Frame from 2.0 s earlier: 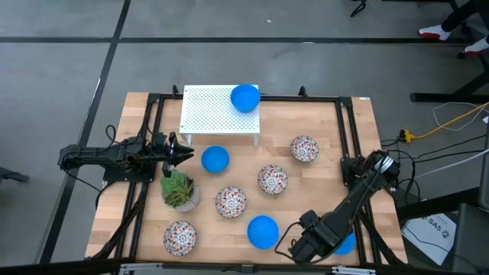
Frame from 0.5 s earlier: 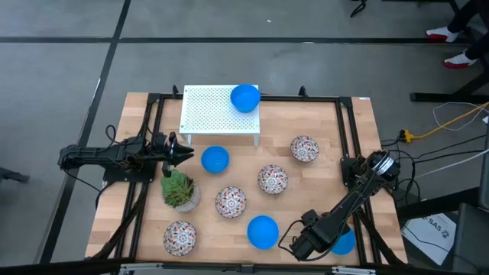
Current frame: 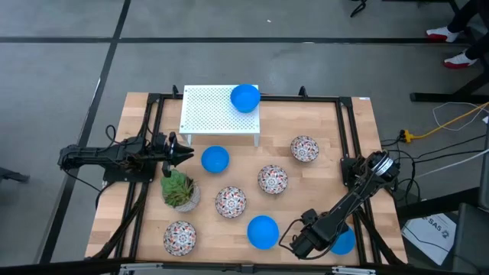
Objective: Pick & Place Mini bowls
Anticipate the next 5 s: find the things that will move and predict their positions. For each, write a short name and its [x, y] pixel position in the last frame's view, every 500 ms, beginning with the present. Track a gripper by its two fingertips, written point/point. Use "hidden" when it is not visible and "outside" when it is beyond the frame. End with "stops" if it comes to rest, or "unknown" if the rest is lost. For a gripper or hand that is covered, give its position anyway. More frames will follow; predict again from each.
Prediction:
blue mini bowl: [340, 239] [333, 235] [320, 225] [303, 209] [285, 190] [277, 170] [277, 144] [278, 121] [287, 100] [289, 83] [277, 65]
robot's right gripper: [321, 240]/[326, 238] [319, 241]/[320, 241] [310, 237]/[310, 237] [293, 221]/[293, 221] [275, 202]/[275, 202] [268, 184]/[268, 184] [269, 159]/[269, 159] [274, 136]/[275, 136] [286, 117]/[286, 116] [288, 99]/[288, 98] [279, 83]/[279, 82]

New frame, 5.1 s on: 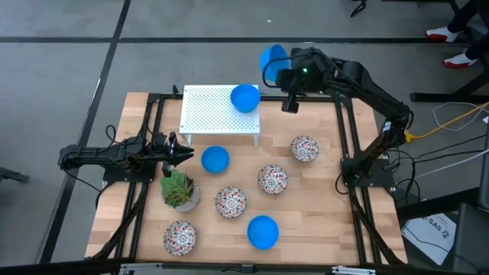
blue mini bowl: [275, 62] [264, 72] [254, 83] [245, 91] [246, 91] [248, 89] [248, 91] [247, 94] [247, 93] [248, 89] [248, 89]
robot's right gripper: [276, 80]/[277, 80] [263, 86]/[263, 85] [253, 98]/[253, 98] [251, 104]/[251, 103] [252, 103]/[252, 103] [255, 100]/[255, 99] [255, 100]/[254, 98] [253, 103]/[253, 101] [258, 98]/[257, 91] [254, 99]/[254, 98] [257, 98]/[257, 98]

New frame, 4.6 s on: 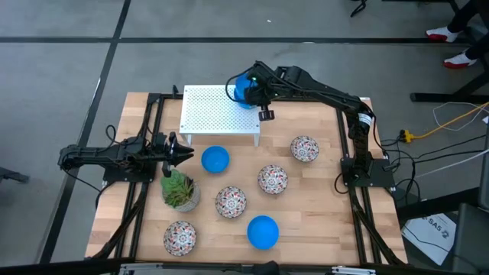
robot's right gripper: [254, 99]/[254, 98] [257, 99]/[257, 99] [255, 103]/[255, 103] [255, 104]/[254, 102] [254, 105]/[253, 99] [249, 102]/[249, 101] [247, 103]/[247, 103] [248, 105]/[248, 104] [245, 107]/[245, 106] [238, 116]/[238, 116] [237, 128]/[237, 128]

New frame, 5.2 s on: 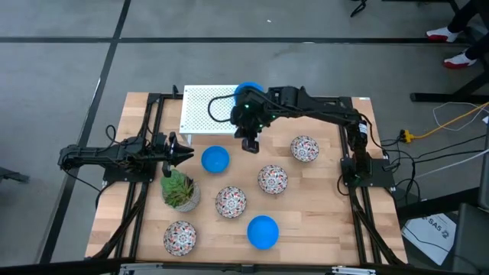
blue mini bowl: [263, 231] [263, 231] [263, 231] [263, 231] [263, 231] [263, 231] [263, 231] [265, 235] [267, 238] [260, 230] [239, 196]
robot's right gripper: [236, 136]/[236, 134] [235, 152]/[237, 142] [225, 173]/[231, 165] [231, 210]/[238, 201] [241, 237]/[246, 226] [258, 264]/[258, 250] [262, 258]/[262, 246] [262, 253]/[262, 247] [266, 257]/[266, 256] [260, 250]/[260, 250] [235, 217]/[236, 216]

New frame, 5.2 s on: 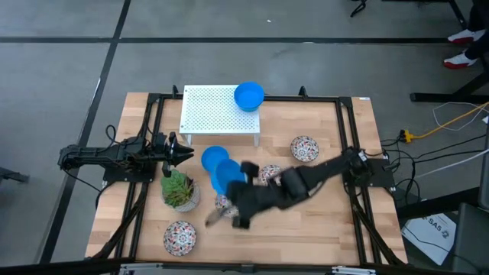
blue mini bowl: [228, 177] [211, 131] [236, 82] [243, 65] [246, 63] [249, 71] [247, 74] [252, 68] [252, 77] [251, 86] [252, 91]
robot's right gripper: [226, 195]/[226, 194] [208, 149]/[208, 149] [225, 95]/[225, 94] [231, 76]/[232, 76] [233, 72]/[233, 71] [240, 83]/[240, 83] [237, 84]/[238, 84] [244, 74]/[244, 74] [248, 90]/[248, 90] [247, 99]/[248, 98] [250, 103]/[251, 101]

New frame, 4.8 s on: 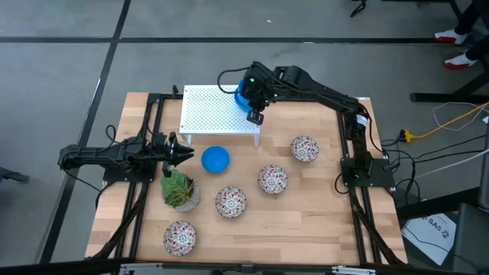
blue mini bowl: [251, 90] [252, 92] [253, 93] [252, 96] [252, 97] [252, 97] [252, 97] [252, 97] [249, 97] [245, 98] [244, 99]
robot's right gripper: [249, 104]/[250, 103] [250, 101]/[250, 99] [252, 102]/[252, 101] [254, 104]/[255, 99] [248, 103]/[251, 96] [252, 102]/[252, 100] [255, 88]/[256, 86] [277, 85]/[278, 84] [270, 94]/[271, 94] [262, 95]/[263, 95] [260, 105]/[261, 104]

